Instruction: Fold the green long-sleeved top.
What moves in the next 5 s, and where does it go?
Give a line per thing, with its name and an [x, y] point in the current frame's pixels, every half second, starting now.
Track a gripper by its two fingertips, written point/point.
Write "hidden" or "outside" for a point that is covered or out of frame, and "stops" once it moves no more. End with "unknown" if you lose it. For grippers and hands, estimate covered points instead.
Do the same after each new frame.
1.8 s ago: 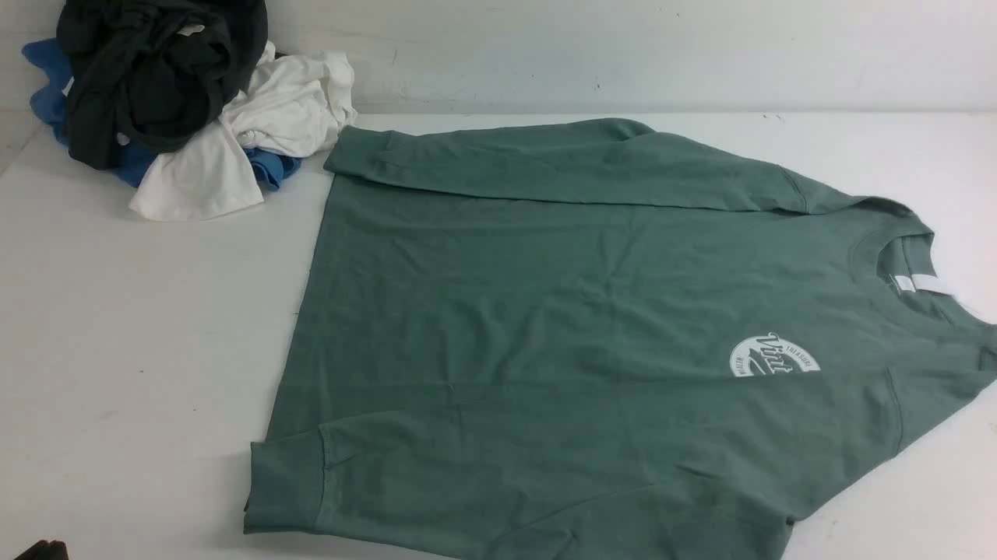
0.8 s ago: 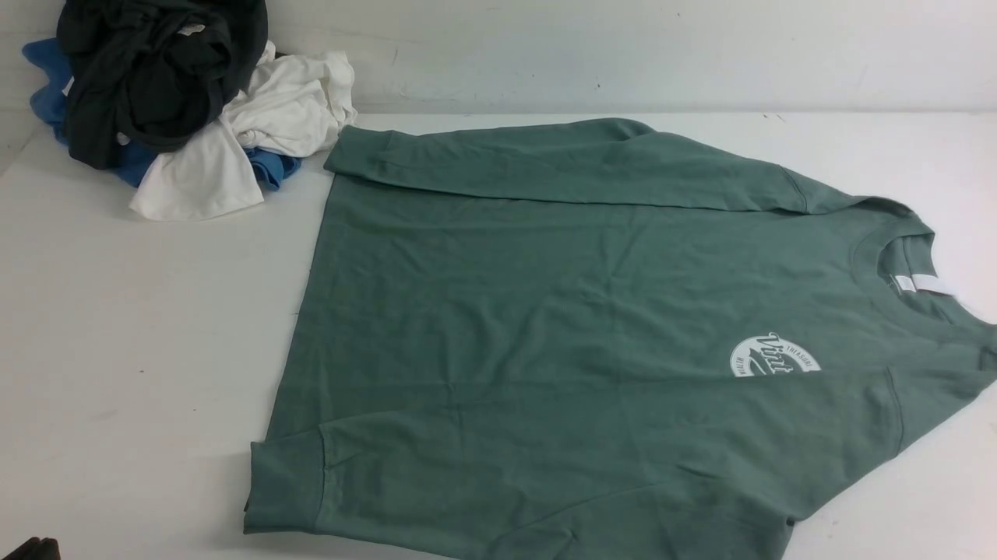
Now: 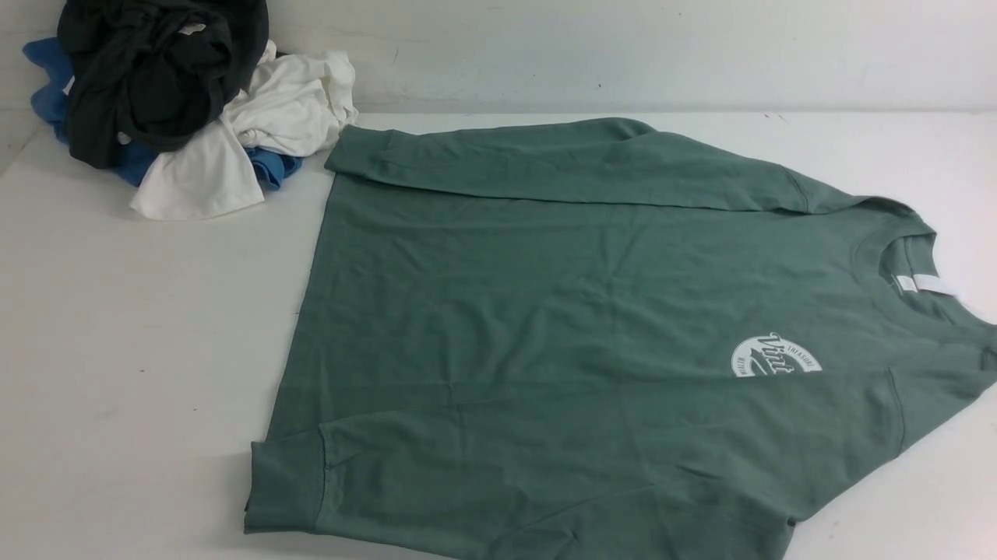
robot's left gripper: outside [12, 215]/[12, 215] [231, 428]/[231, 428] [263, 452]/[303, 457] [276, 466]/[288, 467] [244, 461]/[277, 467] [265, 457]/[268, 457] [318, 208]/[319, 208] [338, 247]/[352, 251] [362, 224]/[387, 230] [358, 156]/[381, 159]
robot's right gripper: outside outside [830, 423]/[830, 423] [753, 485]/[754, 484] [747, 479]/[748, 479] [747, 478]/[747, 478] [747, 478]/[747, 478] [746, 474]/[747, 474] [746, 468]/[747, 467] [711, 452]/[711, 451] [752, 509]/[752, 509]

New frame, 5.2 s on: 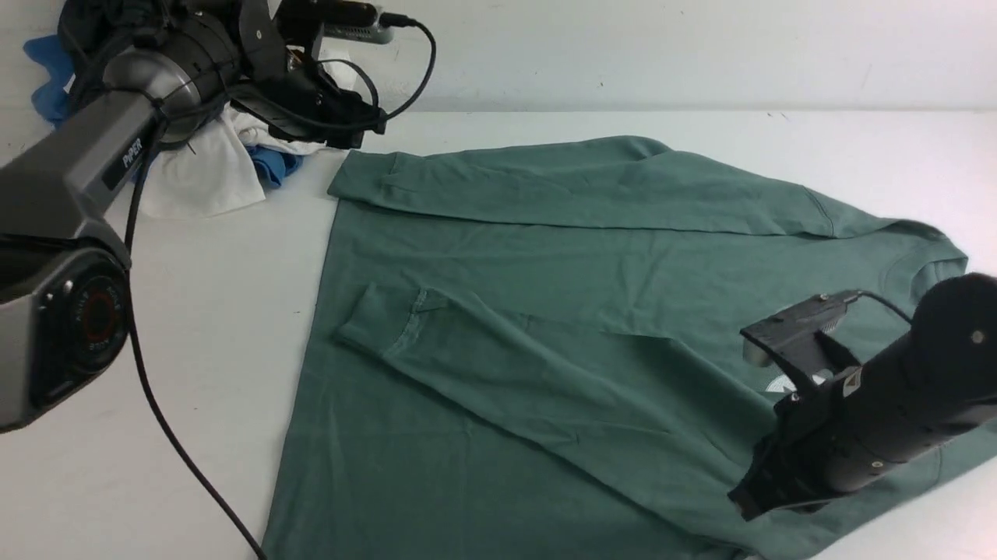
green long-sleeved top: [590, 361] [590, 360] [590, 361] [589, 370] [592, 375] [592, 375] [592, 375] [592, 377] [592, 380] [575, 352] [548, 304]
robot's left gripper: [333, 138]/[363, 143] [340, 183]/[354, 184] [336, 72]/[337, 72] [327, 284]/[328, 284] [300, 391]/[322, 396] [322, 485]/[351, 530] outside [242, 508]/[242, 510] [179, 435]/[181, 437] [168, 424]/[170, 426] [223, 162]/[226, 163]
robot's right gripper: [752, 498]/[753, 497] [738, 474]/[739, 474] [752, 478]/[753, 478] [754, 463]/[755, 463] [738, 418]/[739, 418] [754, 443]/[755, 443] [751, 452]/[752, 451] [836, 426]/[837, 424] outside/[887, 511] [856, 509]/[858, 505] [811, 240]/[813, 238]

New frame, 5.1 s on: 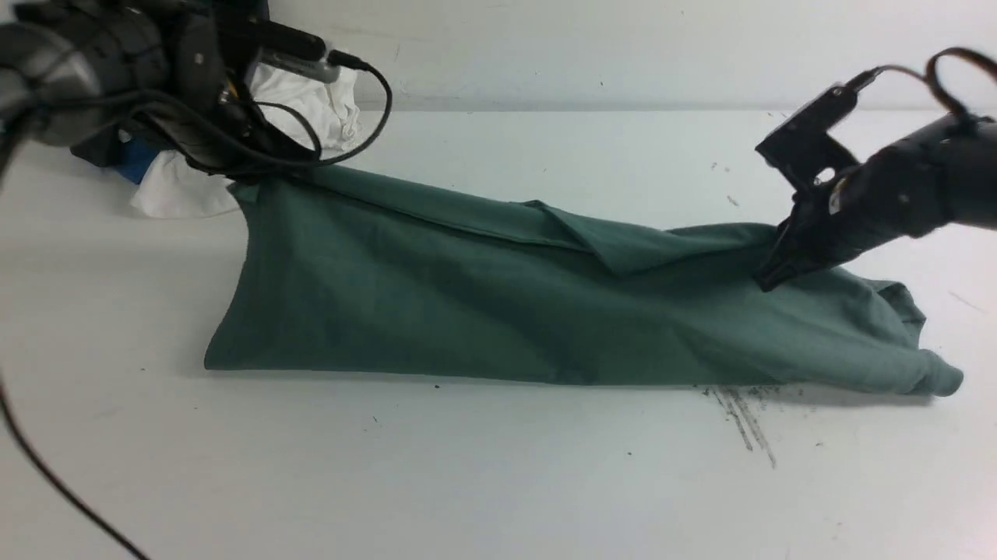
green long-sleeved top: [542, 294] [551, 299] [551, 299] [551, 299] [551, 299] [551, 299] [551, 299] [553, 299] [555, 299] [555, 299] [585, 300]
robot's left gripper: [250, 167]/[257, 169] [255, 136]/[305, 150] [382, 207]/[397, 210] [431, 305]/[434, 306] [422, 294]/[425, 296] [319, 262]/[322, 264] [264, 301]/[267, 301] [283, 297]/[286, 298] [211, 129]/[215, 129] [44, 28]/[51, 31] [25, 220]/[32, 223]
robot's right gripper: [791, 253]/[799, 246] [750, 171]/[774, 157] [631, 292]/[632, 292] [621, 188]/[622, 188] [745, 266]/[745, 266] [939, 367]/[940, 367] [880, 283]/[880, 283] [837, 375]/[838, 375] [895, 274]/[897, 274] [887, 359]/[955, 371] [896, 360]/[909, 363]

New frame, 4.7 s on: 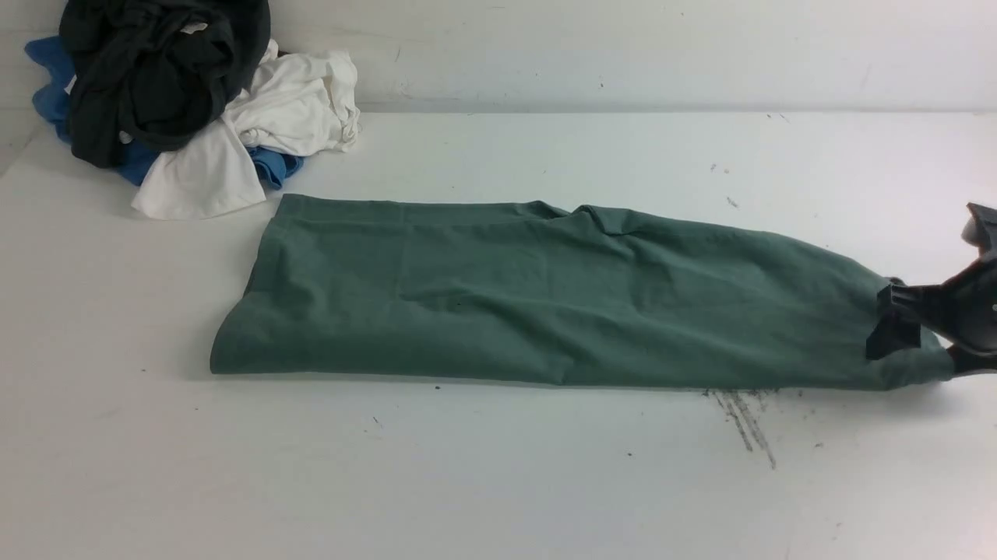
green long-sleeved top: [555, 299] [605, 301] [623, 305] [533, 311] stops
robot's left gripper: outside [61, 276]/[67, 279] [105, 262]/[110, 263] [141, 271]/[147, 274] [165, 288]/[170, 290] [367, 257]/[370, 258] [470, 332]/[473, 333] [358, 290]/[361, 290] [351, 322]/[354, 322] [151, 211]/[156, 214] outside
robot's right gripper: [869, 357]/[930, 373] [990, 322]/[995, 323] [752, 153]/[757, 152] [406, 289]/[413, 285] [371, 261]/[413, 231] [617, 381]/[617, 381] [637, 367]/[637, 367] [595, 275]/[595, 275] [587, 316]/[587, 315] [830, 83]/[830, 83] [939, 136]/[939, 136]

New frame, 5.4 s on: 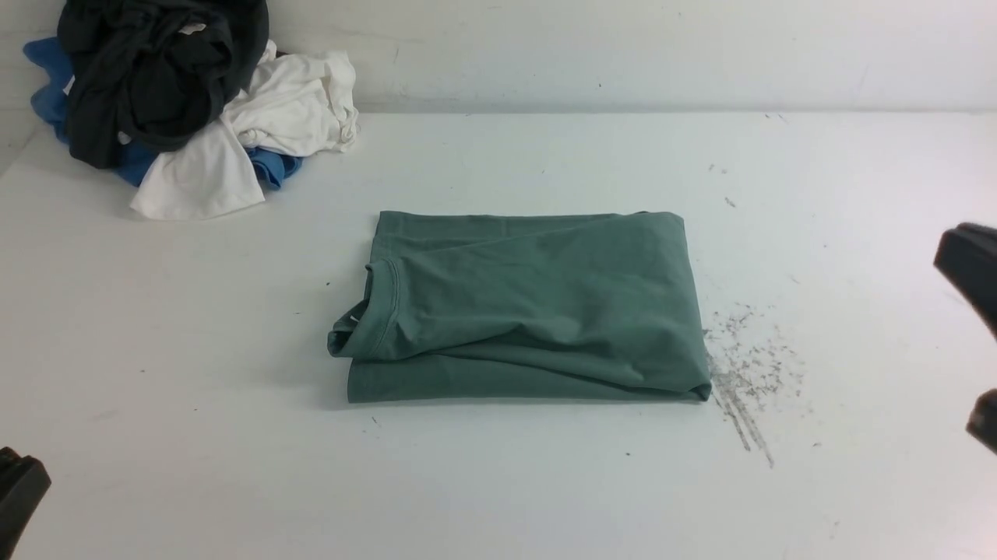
robot's left gripper: [17, 471]/[24, 474] [42, 472]/[47, 475] [42, 473]/[48, 476] [42, 474]/[48, 477] [42, 474]/[48, 477] outside [54, 551]/[60, 552] outside stops
robot's right gripper: [960, 242]/[960, 242] [936, 317]/[936, 317] outside outside stops

